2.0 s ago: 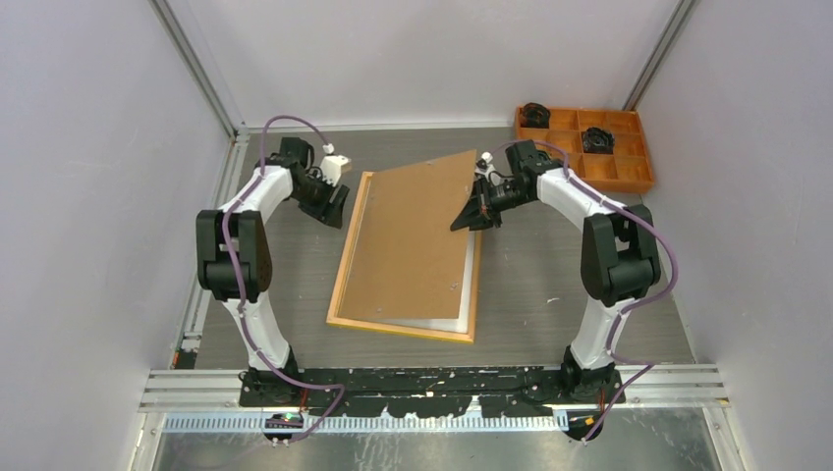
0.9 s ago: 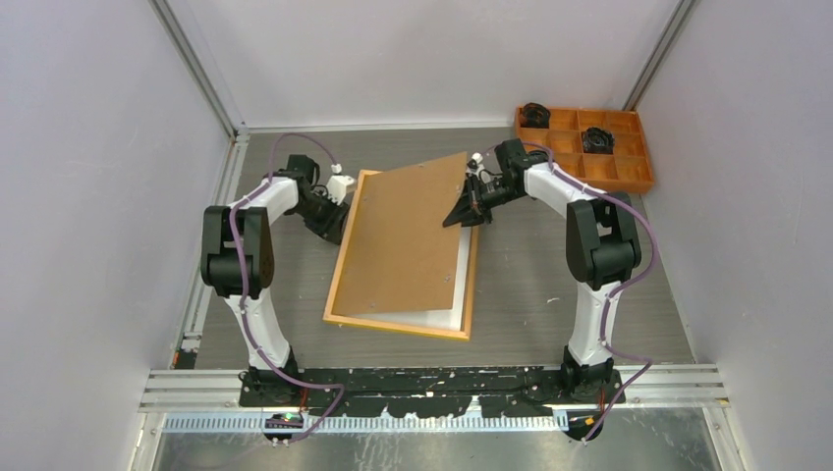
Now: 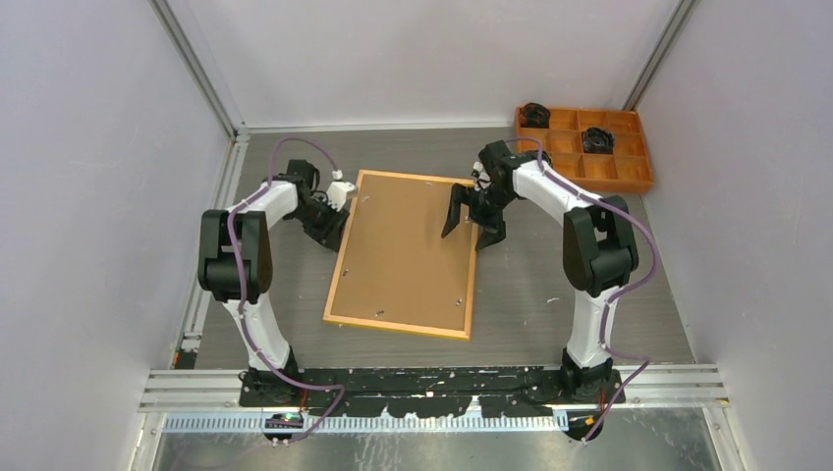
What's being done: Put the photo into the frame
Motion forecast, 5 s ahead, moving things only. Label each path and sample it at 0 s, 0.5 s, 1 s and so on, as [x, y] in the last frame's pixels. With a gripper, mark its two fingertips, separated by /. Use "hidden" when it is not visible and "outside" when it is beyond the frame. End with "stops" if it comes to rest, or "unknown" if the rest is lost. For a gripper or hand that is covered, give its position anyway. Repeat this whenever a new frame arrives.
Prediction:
robot's left gripper: [332, 242]/[340, 248] [325, 244]/[337, 253] [338, 253]/[343, 255] [349, 259]/[351, 259] stops
robot's right gripper: [444, 236]/[475, 248] [470, 196]/[507, 204] [455, 212]/[484, 226] [371, 268]/[393, 272] [347, 276]/[364, 279] [345, 277]/[360, 280] [344, 275]/[358, 278] [343, 275]/[357, 277] [344, 275]/[357, 277] [351, 267]/[363, 270] [346, 273]/[358, 276]

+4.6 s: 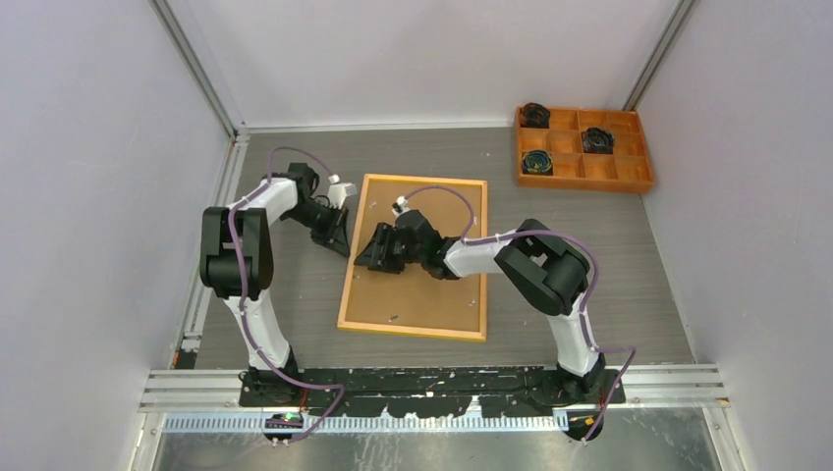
robot's left gripper: [350, 254]/[350, 254] [350, 256]/[351, 256] [350, 256]/[351, 256] [347, 237]/[350, 237] [353, 233]/[355, 233] [355, 231]/[356, 231] [355, 231]/[356, 231] [355, 231]/[356, 231] [355, 231]/[356, 231] [355, 232]/[356, 231] [347, 235]/[349, 236]
robot's right gripper: [355, 263]/[367, 267] [343, 275]/[356, 279] [341, 274]/[354, 277] [358, 241]/[371, 247] [379, 200]/[392, 207] [372, 199]/[383, 206] [366, 198]/[376, 205] [363, 196]/[372, 202] [360, 196]/[368, 203] [359, 198]/[367, 204] [369, 188]/[387, 200]

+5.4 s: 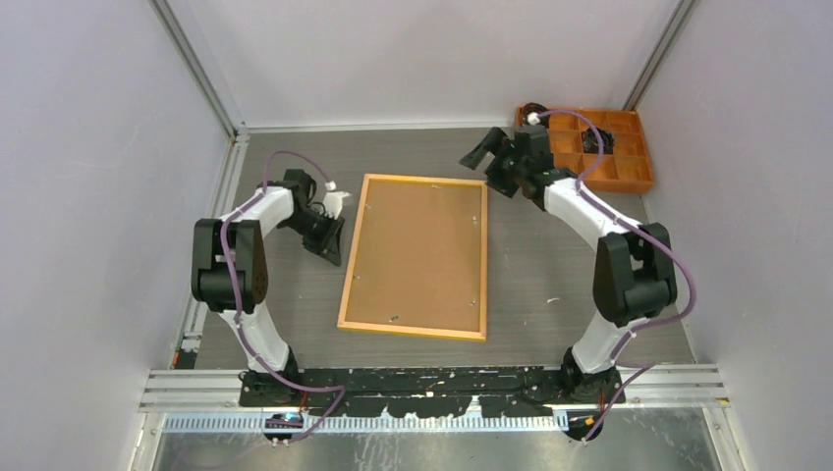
wooden picture frame: [419, 255] [411, 254] [401, 257] [388, 268] [388, 268] [388, 266] [402, 261] [411, 258] stops
brown backing board: [419, 255] [411, 254] [401, 257] [388, 268] [388, 268] [388, 266] [402, 261] [411, 258] stops
robot's left gripper: [338, 261]/[340, 262] [346, 287]/[348, 288] [365, 320]/[370, 326] [352, 263]/[364, 277] [267, 211]/[282, 216] [287, 238]/[298, 240] [308, 271]/[317, 277] [315, 250]/[323, 252] [324, 258]/[327, 258] stops
robot's right gripper: [461, 164]/[486, 183] [463, 200]/[488, 219] [380, 177]/[407, 189] [431, 176]/[461, 190] [470, 255]/[499, 273] [459, 269]/[484, 291] [467, 204]/[491, 225] [451, 190]/[479, 209] [363, 238]/[389, 250] [333, 243]/[356, 254] [324, 242]/[345, 252]

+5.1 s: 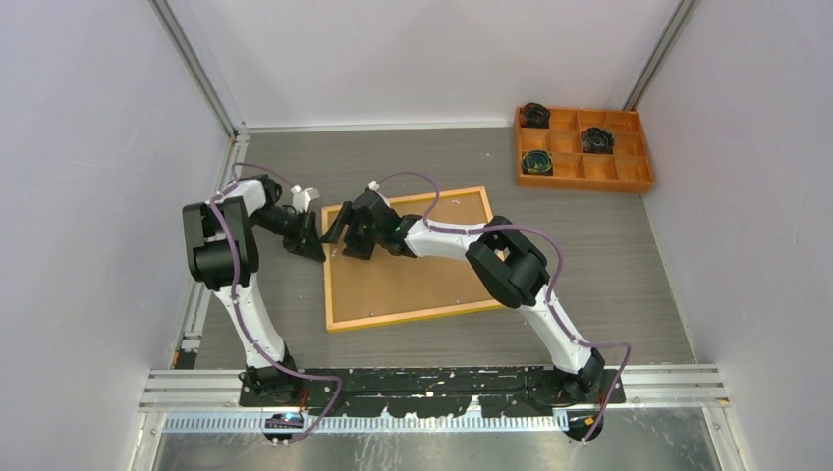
robot's left gripper: [325, 259]/[326, 258] [325, 259]/[326, 259] [325, 259]/[325, 259] [322, 258]/[323, 258] [315, 274]/[321, 274] [321, 283]/[326, 285] [346, 307]/[351, 312] [348, 291]/[355, 302] [296, 224]/[306, 228] [313, 250]/[320, 252] [322, 275]/[328, 279]
robot's right gripper: [323, 241]/[343, 252] [318, 242]/[337, 252] [317, 243]/[333, 252] [331, 240]/[353, 252] [462, 177]/[488, 198] [471, 205]/[498, 224] [437, 163]/[463, 180] [443, 164]/[473, 176] [473, 219]/[503, 238] [463, 237]/[486, 261] [470, 216]/[489, 241]

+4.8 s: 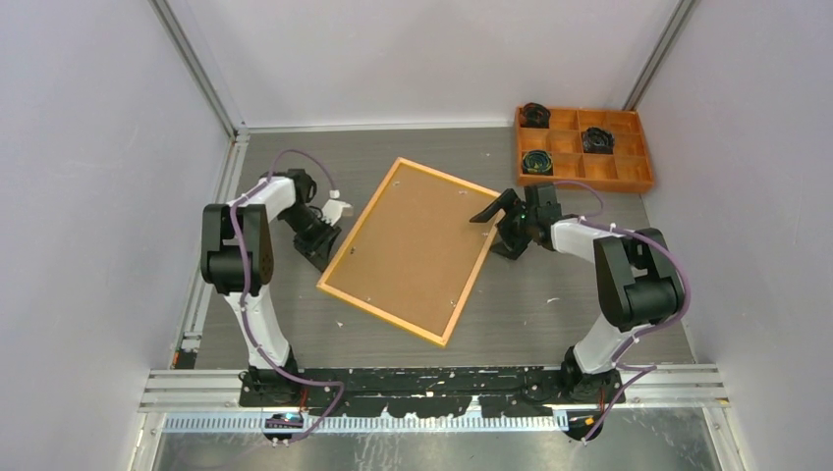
robot's left gripper: [321, 267]/[326, 270] [341, 294]/[346, 299] [345, 267]/[350, 267] [353, 272]/[353, 272] stops
robot's right gripper: [472, 221]/[491, 247] [472, 197]/[493, 222] [427, 216]/[449, 230] [362, 257]/[382, 265] [351, 261]/[370, 269] [347, 262]/[365, 270] stops

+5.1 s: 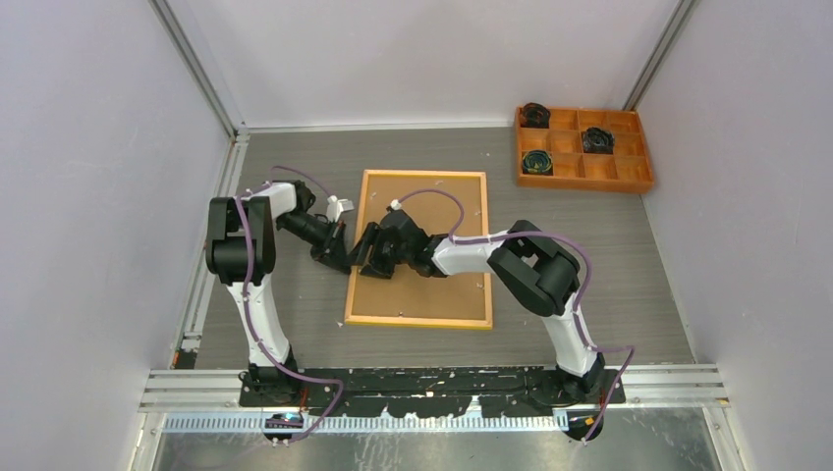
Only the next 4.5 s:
robot's left gripper: [351, 272]/[352, 272] [351, 272]/[351, 272] [342, 285]/[343, 285] [347, 292]/[348, 293] [348, 269]/[349, 269] [350, 271]/[351, 271] [350, 272]/[351, 272] [350, 273]/[351, 273] stops
robot's right gripper: [346, 262]/[362, 270] [358, 257]/[373, 266] [479, 183]/[503, 207] [486, 211]/[512, 233] [441, 212]/[463, 230] [360, 254]/[378, 265] [352, 260]/[367, 272] [350, 262]/[363, 272] [350, 260]/[363, 270] [441, 187]/[463, 211]

